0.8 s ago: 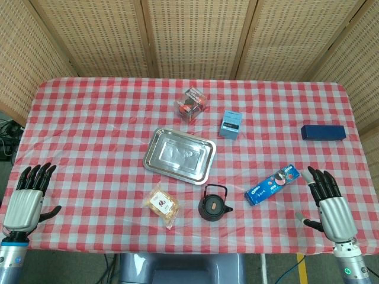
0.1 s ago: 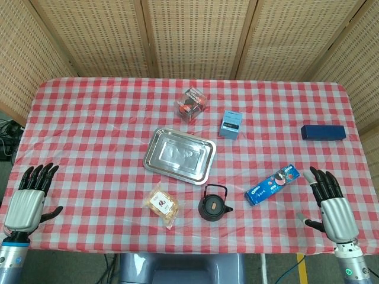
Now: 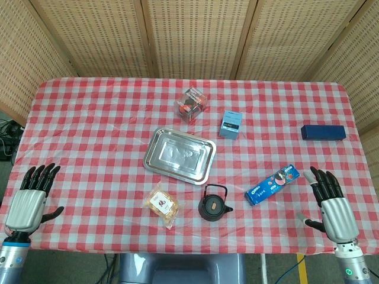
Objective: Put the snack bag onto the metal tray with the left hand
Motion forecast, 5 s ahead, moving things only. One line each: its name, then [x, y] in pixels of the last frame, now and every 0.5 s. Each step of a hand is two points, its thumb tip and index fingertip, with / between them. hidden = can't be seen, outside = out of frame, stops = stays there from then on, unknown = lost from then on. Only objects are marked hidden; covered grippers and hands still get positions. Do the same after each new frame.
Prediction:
clear snack bag with white label: [162, 205] [162, 205] [162, 205] [162, 205] [162, 205] [164, 207] [164, 201] [166, 177] [177, 157] stops
left robot hand: [63, 208]/[60, 166] [77, 203]/[83, 162] [119, 204]/[141, 170] [143, 212]/[171, 184] [149, 217]/[178, 190] [153, 216]/[175, 195] [155, 207]/[172, 189] [157, 185]/[172, 165] [170, 163]/[184, 144] [174, 159]/[192, 131] [151, 161]/[165, 125]
right robot hand: [297, 214]/[304, 173] [297, 214]/[304, 173] [303, 212]/[312, 170] [308, 210]/[319, 168] [310, 209]/[323, 167] [311, 208]/[325, 166] [311, 208]/[326, 166] [310, 209]/[324, 166] [308, 209]/[321, 167] stops

